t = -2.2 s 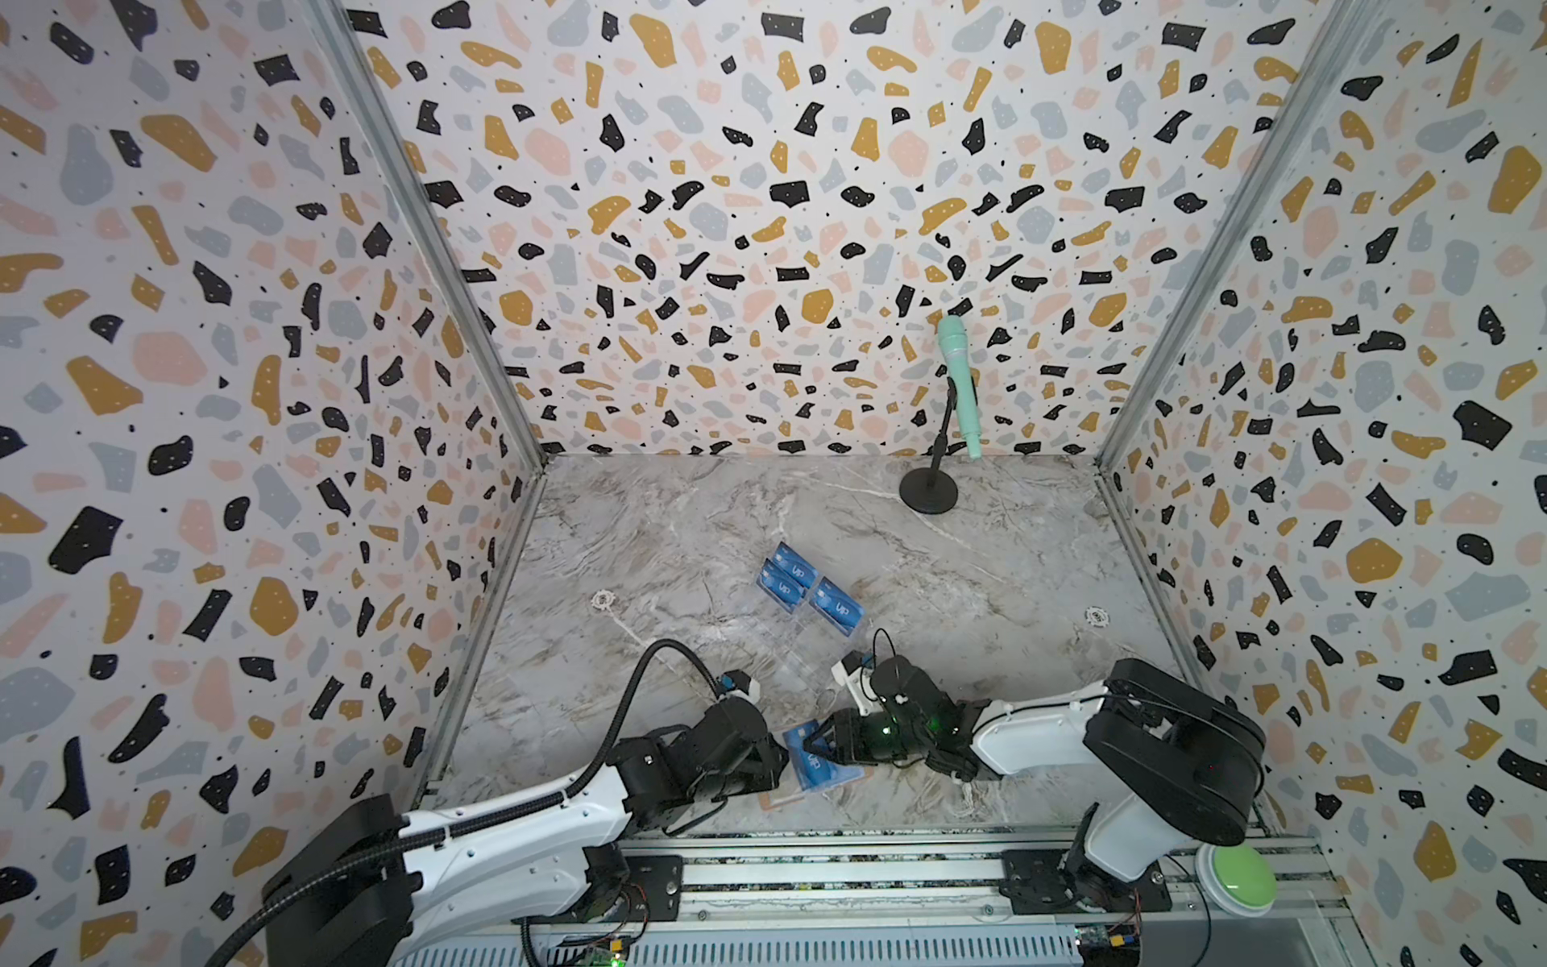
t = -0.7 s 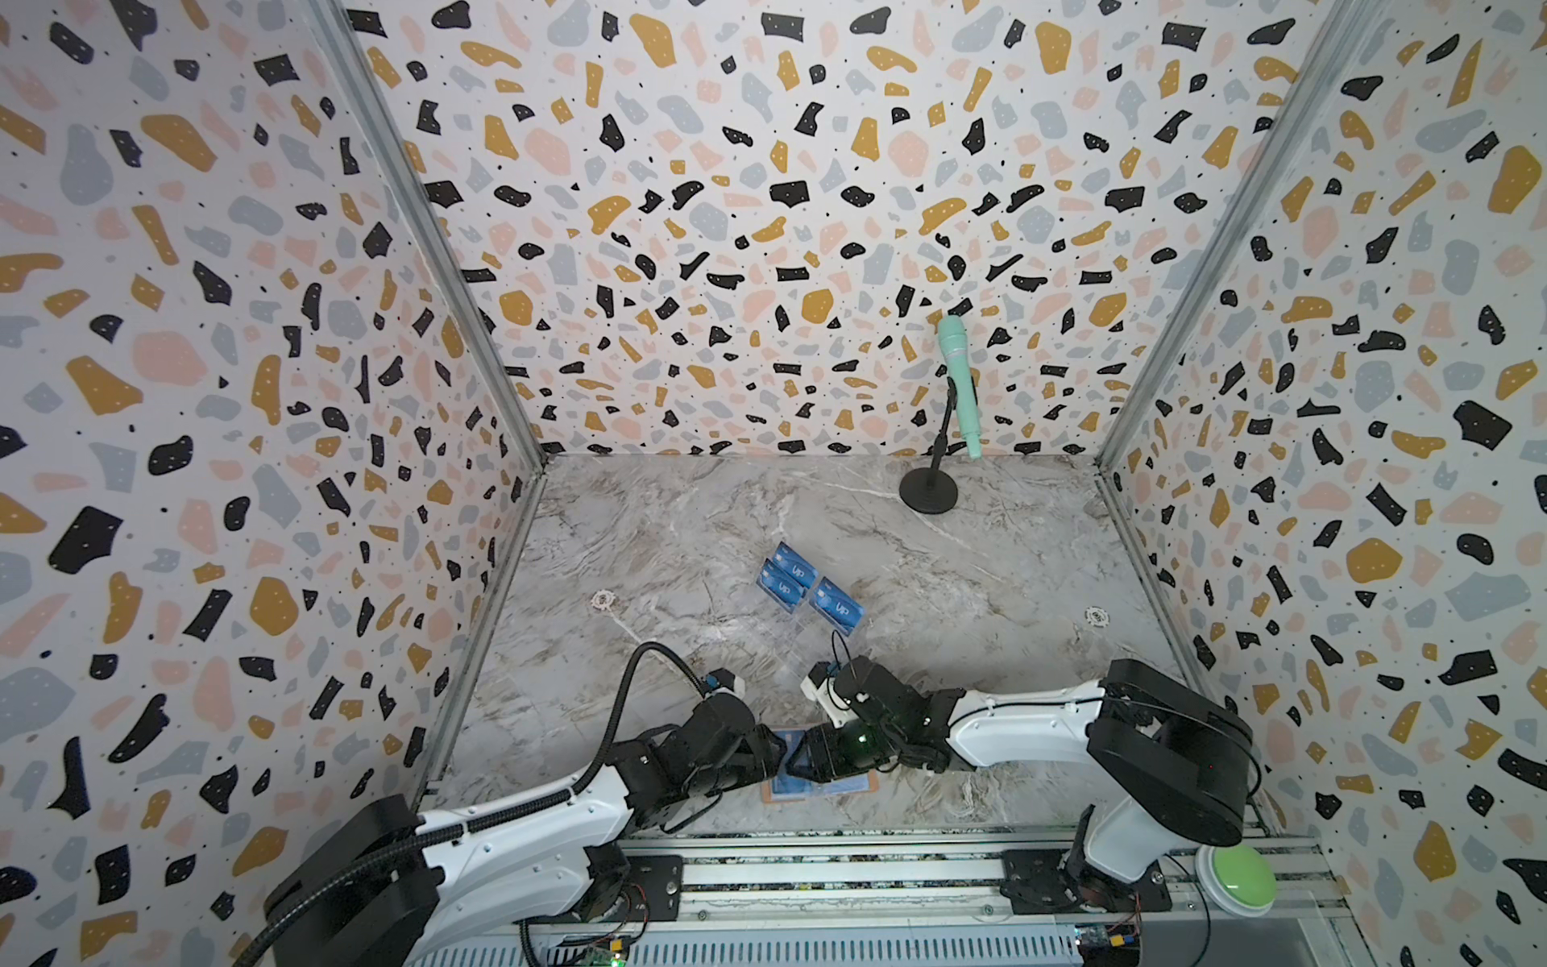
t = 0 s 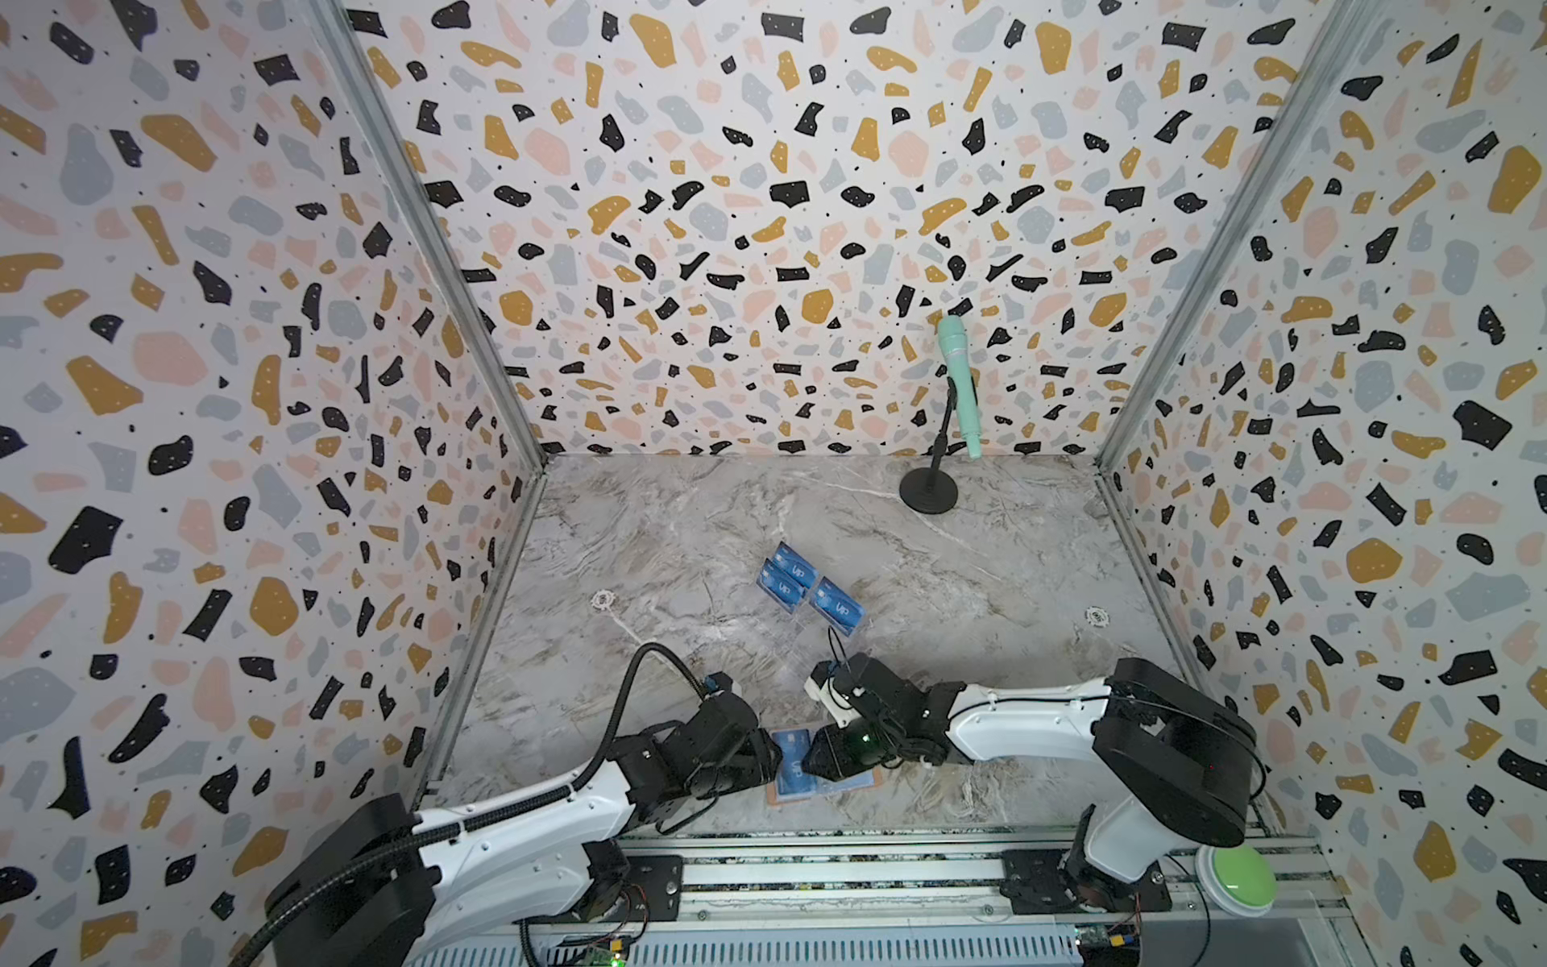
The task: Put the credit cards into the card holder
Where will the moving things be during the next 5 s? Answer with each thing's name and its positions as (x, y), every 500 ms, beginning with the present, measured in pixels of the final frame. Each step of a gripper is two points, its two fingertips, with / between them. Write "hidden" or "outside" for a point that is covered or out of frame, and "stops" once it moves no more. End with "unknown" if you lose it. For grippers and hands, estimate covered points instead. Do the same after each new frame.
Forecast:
tan card holder: (819, 762) (822, 759) (827, 759) (827, 755) (830, 752) (846, 755) (866, 756) stops
robot's left gripper: (750, 763)/(780, 755) (774, 763)/(800, 753) (787, 753)/(809, 745) (798, 743)/(801, 742) (784, 731)/(788, 731) (796, 735)/(819, 737) (857, 736)/(883, 737) (878, 749)/(903, 748) (882, 745)/(904, 740) stops
robot's right gripper: (802, 766)/(813, 763) (809, 766)/(815, 765) (811, 766)/(816, 765) (816, 758)/(819, 757) (857, 704)/(866, 702) (889, 733)/(900, 732) (885, 734)/(894, 733) (899, 721)/(908, 719) (911, 759)/(915, 759) (894, 766)/(898, 765) (884, 765)/(888, 765)

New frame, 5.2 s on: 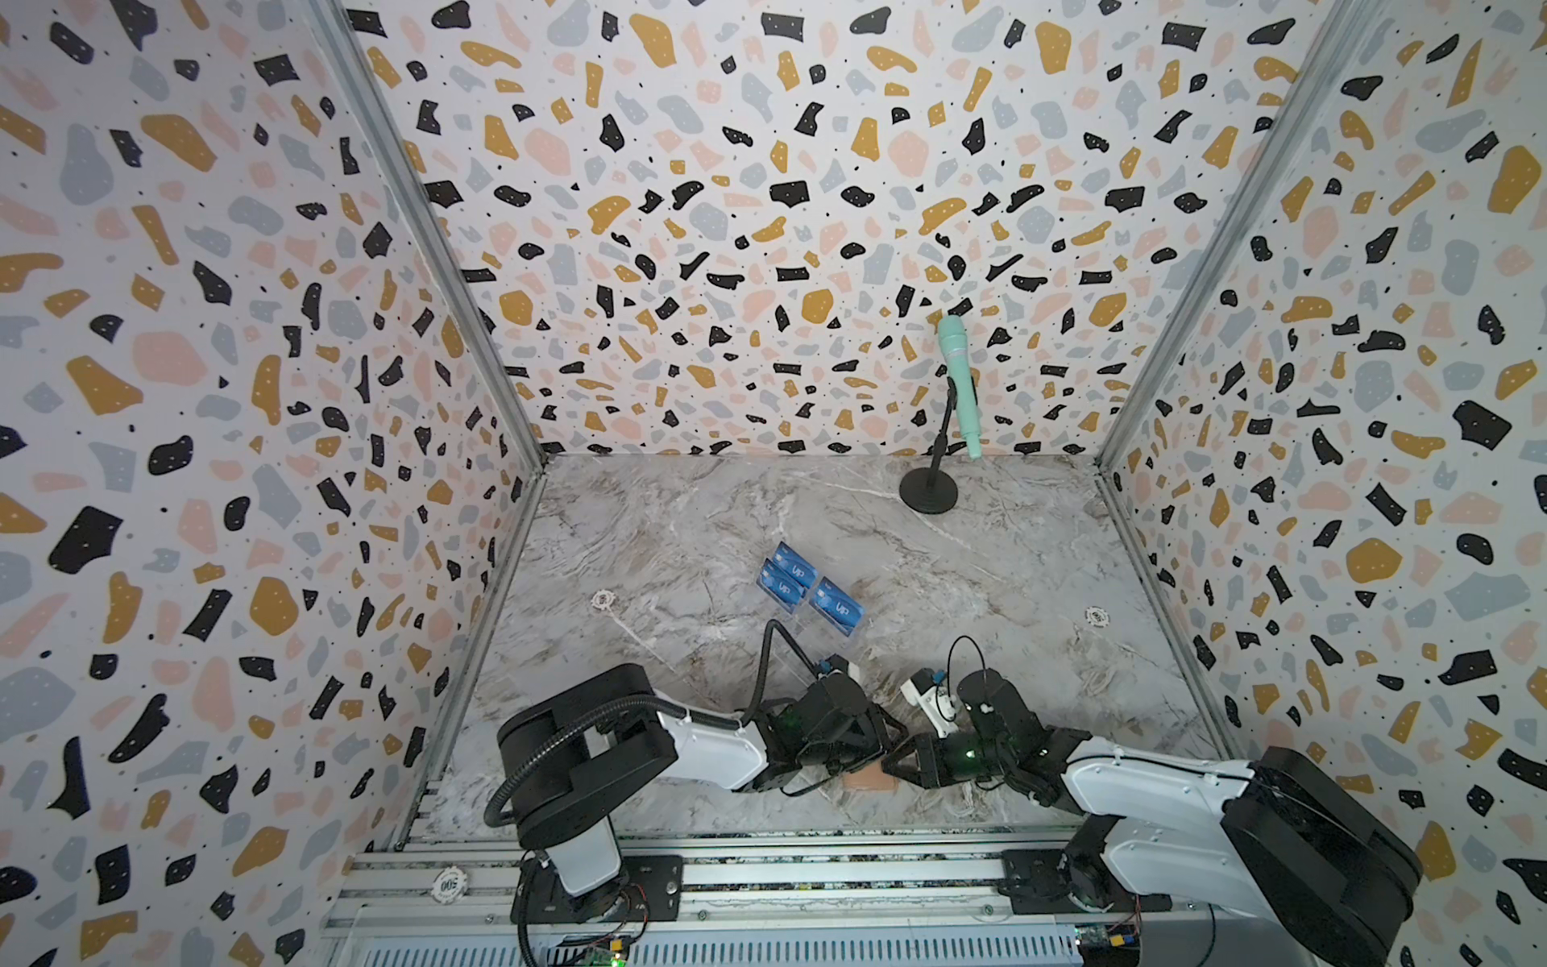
robot's left gripper: (890, 743)/(907, 734) (877, 730)/(899, 720) (834, 719)/(855, 716) (837, 753)/(857, 753) (843, 751)/(859, 751) stops
robot's right gripper: (883, 765)/(888, 764) (888, 759)/(892, 759) (891, 759)/(896, 759) (891, 758)/(896, 758) (888, 734)/(897, 734) (920, 725)/(934, 726) (931, 729)/(942, 731) stops

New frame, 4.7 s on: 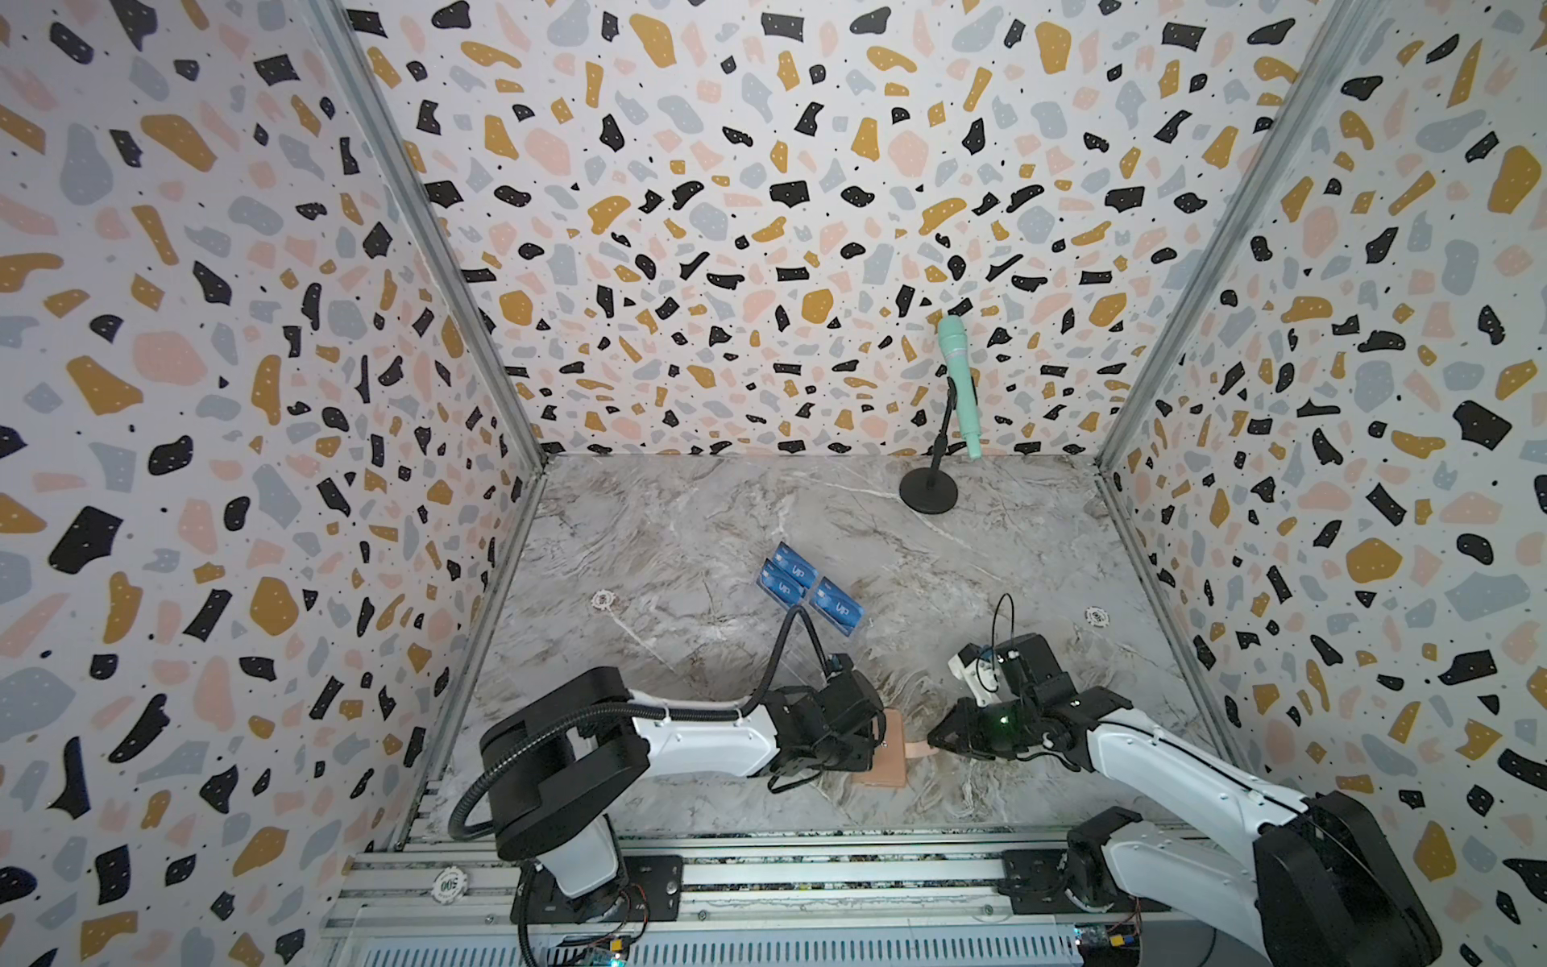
robot's right gripper: (929, 735)/(934, 736) (931, 737)/(931, 737) (926, 734)/(926, 734) (910, 723)/(910, 723) (894, 721)/(894, 721) (886, 734)/(886, 734) stops

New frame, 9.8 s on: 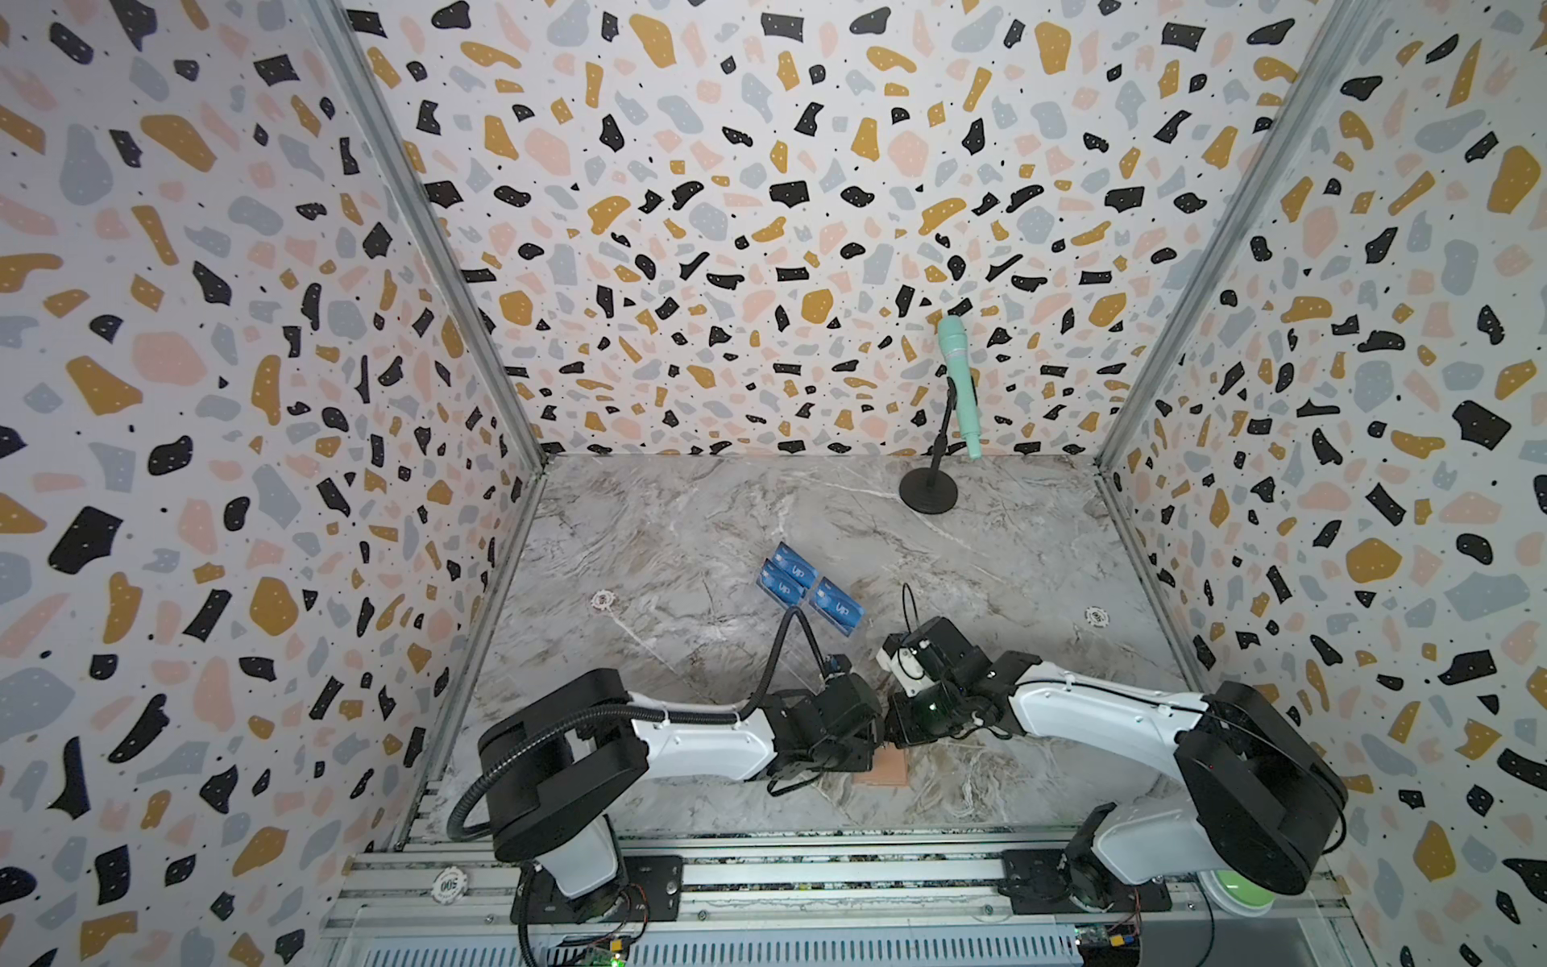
robot's left gripper: (854, 749)/(872, 749) (854, 749)/(872, 749) (854, 749)/(872, 749) (854, 749)/(872, 749) (854, 749)/(872, 750) (855, 748)/(873, 748) (855, 749)/(873, 748) (854, 747)/(873, 746) (842, 748)/(864, 746) (803, 694)/(833, 689) (633, 597)/(694, 578)
robot's right gripper: (878, 734)/(878, 734) (877, 734)/(878, 734) (873, 738)/(873, 738) (876, 740)/(876, 740) (879, 744)/(879, 744) (882, 749)/(882, 749) (882, 750)/(882, 750) (880, 745)/(880, 745) (879, 738)/(888, 736) (882, 697)/(898, 694) (964, 569)/(1020, 566)

